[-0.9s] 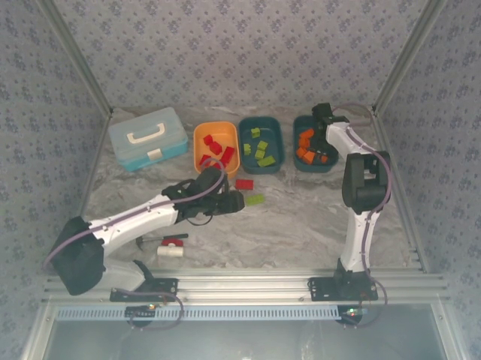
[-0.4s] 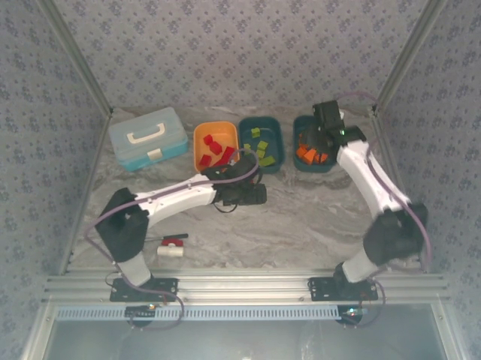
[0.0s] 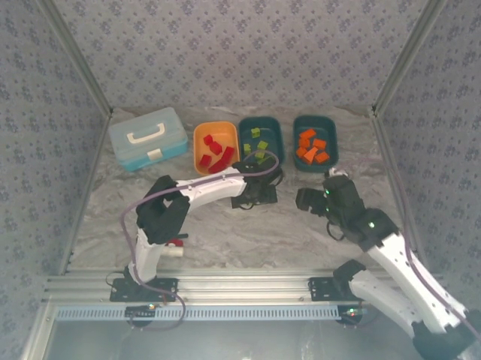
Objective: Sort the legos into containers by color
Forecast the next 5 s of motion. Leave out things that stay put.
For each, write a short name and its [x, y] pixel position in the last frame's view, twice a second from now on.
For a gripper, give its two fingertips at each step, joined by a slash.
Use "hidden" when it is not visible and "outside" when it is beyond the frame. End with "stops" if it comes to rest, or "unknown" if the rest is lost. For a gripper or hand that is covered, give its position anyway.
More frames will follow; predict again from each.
robot's left gripper: [241, 203]/[267, 199] [244, 203]/[268, 198] [245, 202]/[262, 198] [248, 197]/[264, 195] [251, 149]/[266, 146] [254, 137]/[268, 134] [248, 134]/[261, 131] [247, 134]/[266, 130] [233, 127]/[255, 121] [183, 212]/[204, 203] [172, 222]/[191, 212]
robot's right gripper: [302, 193]/[326, 198] [305, 204]/[327, 209] [302, 205]/[324, 209] [299, 203]/[321, 208] [296, 204]/[317, 208] [291, 201]/[312, 205] [286, 203]/[306, 207] [283, 204]/[304, 208] [270, 189]/[292, 192] [245, 194]/[268, 192] [233, 189]/[258, 186]

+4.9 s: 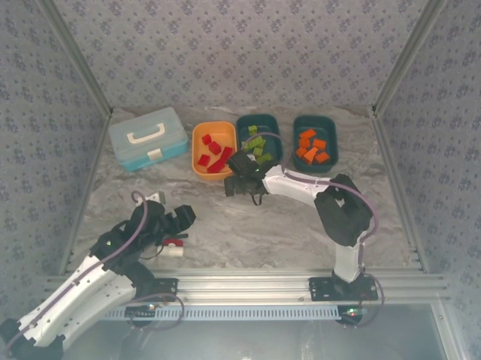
robot's left gripper: [172, 222]/[191, 212] [173, 221]/[191, 212] [176, 220]/[194, 210] [170, 220]/[189, 210] [164, 219]/[183, 208] [164, 219]/[183, 208] [167, 220]/[186, 209] [168, 210]/[189, 199] [146, 197]/[170, 181] [124, 193]/[151, 185] [125, 178]/[151, 172]
robot's right gripper: [233, 187]/[258, 184] [236, 185]/[257, 184] [239, 183]/[254, 182] [230, 182]/[247, 181] [202, 147]/[217, 151] [198, 141]/[210, 147] [195, 135]/[215, 144] [218, 126]/[244, 131] [300, 157]/[329, 165] [330, 180]/[358, 187] [330, 173]/[357, 178]

